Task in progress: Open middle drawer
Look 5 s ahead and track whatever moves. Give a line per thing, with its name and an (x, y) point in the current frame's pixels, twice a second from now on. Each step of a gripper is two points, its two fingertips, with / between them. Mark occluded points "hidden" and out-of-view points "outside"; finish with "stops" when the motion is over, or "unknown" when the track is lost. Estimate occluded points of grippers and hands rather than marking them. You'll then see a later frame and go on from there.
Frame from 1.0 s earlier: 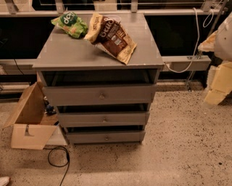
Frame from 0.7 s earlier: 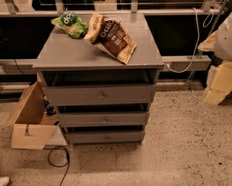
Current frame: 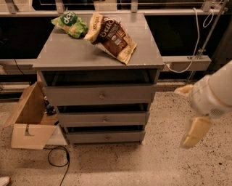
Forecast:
robot gripper: (175, 91)/(184, 146) (159, 113)/(165, 161) (155, 117)/(161, 161) (140, 121)/(147, 158) (133, 121)/(139, 155) (130, 120)/(135, 152) (128, 118)/(133, 149) (128, 112)/(132, 142) (127, 109)/(131, 138) (125, 109)/(128, 134) (124, 109)/(125, 131)

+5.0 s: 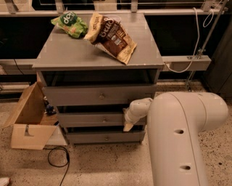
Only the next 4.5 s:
gray drawer with round knob: (103, 116) (103, 119) (103, 124) (103, 124) (103, 124) (103, 124) (103, 125) (103, 128) stops
robot gripper: (124, 109)/(125, 131) (124, 113)/(125, 127) (125, 121)/(126, 132) (127, 114)/(130, 140) (127, 115)/(132, 145) (127, 120)/(132, 148) (128, 124)/(132, 146) (129, 131)/(131, 144) (129, 134)/(131, 144) (129, 134)/(131, 144)

